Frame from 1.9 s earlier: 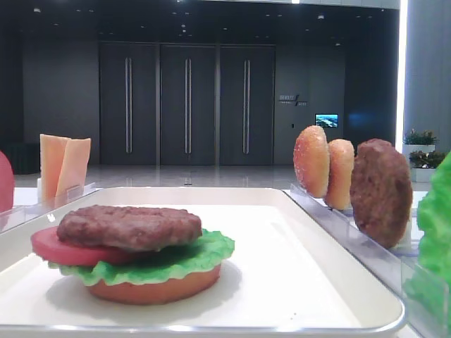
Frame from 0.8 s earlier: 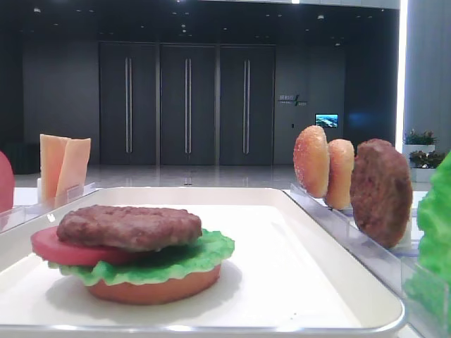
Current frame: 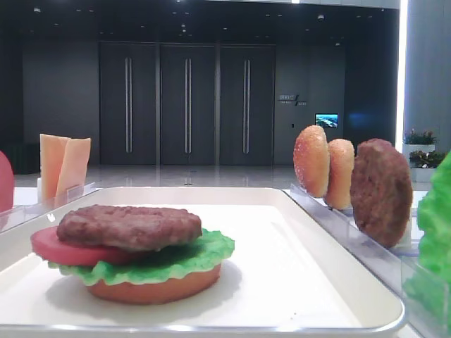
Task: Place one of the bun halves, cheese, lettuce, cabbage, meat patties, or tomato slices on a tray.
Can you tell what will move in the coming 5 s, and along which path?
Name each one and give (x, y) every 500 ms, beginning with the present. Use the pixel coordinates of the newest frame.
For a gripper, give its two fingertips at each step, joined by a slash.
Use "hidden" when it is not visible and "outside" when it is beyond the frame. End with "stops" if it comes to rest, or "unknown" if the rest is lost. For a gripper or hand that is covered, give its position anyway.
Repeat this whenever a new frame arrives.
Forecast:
robot's left gripper: outside outside outside/(10, 92) outside/(26, 109) (90, 119)/(116, 120) (66, 119)/(93, 122) (59, 120)/(86, 121) (64, 126)/(91, 127) (66, 154)/(93, 156) (67, 161)/(93, 163) (73, 164)/(76, 164)

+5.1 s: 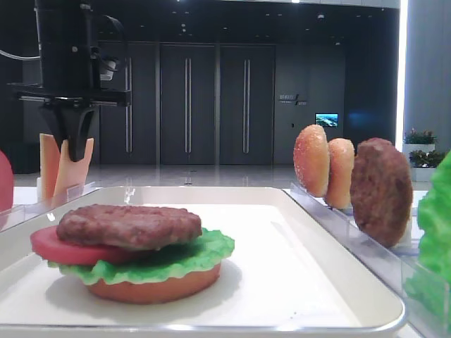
orange cheese slice: (73, 172) (77, 159) (92, 112) (102, 96) (117, 51) (39, 43) (5, 64) (43, 84) (96, 79) (107, 59) (109, 51)
robot's left gripper: (72, 164)/(74, 164) (78, 153)/(80, 153) (90, 103)/(92, 103) (95, 95)/(97, 95) (124, 31)/(126, 30) (33, 22)/(35, 22) outside (29, 72)/(31, 71) (96, 63)/(99, 61) (104, 47)/(106, 44) (77, 23)/(78, 19)

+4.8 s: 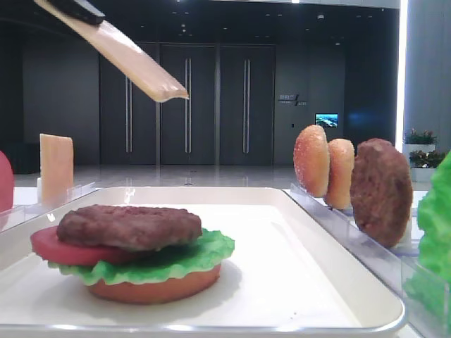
orange cheese slice: (113, 46) (104, 59) (110, 87) (117, 121) (108, 144) (105, 154) (112, 169) (117, 179) (118, 180) (117, 183) (104, 192)
robot's left gripper: (93, 36)/(94, 32) (73, 21)/(75, 17) (89, 75)/(90, 72) (95, 110)/(96, 106) (84, 134)/(85, 131) (84, 136)/(85, 132) (88, 160)/(90, 157) (95, 162)/(96, 158) (88, 182)/(104, 136) (98, 163)/(116, 116) (71, 187)/(97, 140)

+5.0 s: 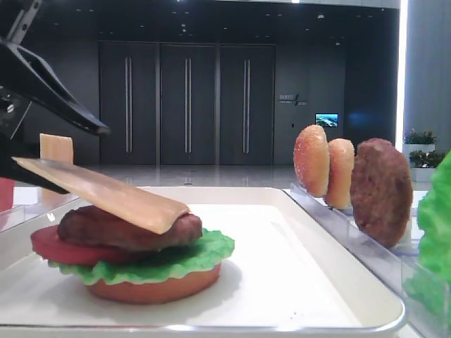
orange cheese slice: (104, 192) (100, 193) (99, 197) (100, 204) (106, 209) stops
robot's left gripper: (71, 187)/(97, 139) (64, 188)/(93, 148) (56, 191)/(86, 153) (45, 205)/(79, 168) (21, 219)/(60, 186) outside/(39, 177) (19, 135)/(50, 115) outside outside outside outside

